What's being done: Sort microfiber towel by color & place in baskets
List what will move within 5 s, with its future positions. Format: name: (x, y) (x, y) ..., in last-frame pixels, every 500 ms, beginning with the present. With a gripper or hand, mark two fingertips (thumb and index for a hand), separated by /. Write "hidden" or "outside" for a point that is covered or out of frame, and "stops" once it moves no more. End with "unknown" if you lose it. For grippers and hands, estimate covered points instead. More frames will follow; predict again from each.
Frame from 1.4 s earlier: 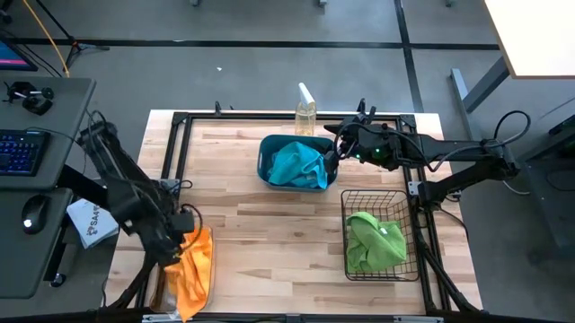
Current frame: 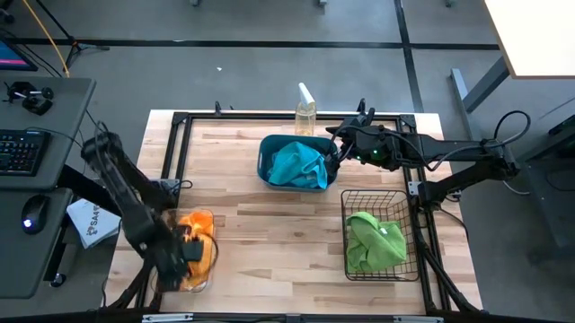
robot's left gripper: (186, 267)/(186, 267) (220, 165)/(220, 165) (237, 148)/(237, 148) (233, 161)/(233, 161) (228, 157)/(228, 157) (228, 157)/(228, 157) (223, 157)/(223, 157) (225, 164)/(225, 164) (226, 170)/(226, 170) stops
robot's right gripper: (315, 143)/(325, 131) (322, 138)/(331, 126) (328, 142)/(328, 141) (336, 159)/(336, 159) (361, 178)/(361, 178) (356, 168)/(356, 168) (359, 162)/(359, 162) (357, 175)/(357, 175) (356, 180)/(356, 180) (363, 181)/(363, 181) (362, 184)/(362, 184)

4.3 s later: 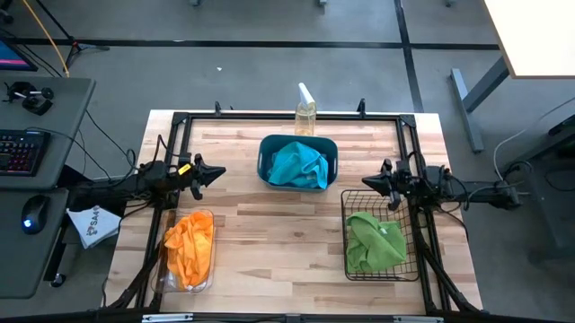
human hand: outside outside outside outside outside outside outside outside (7, 251)/(31, 235) (16, 228)/(37, 218) (25, 206)/(43, 201)

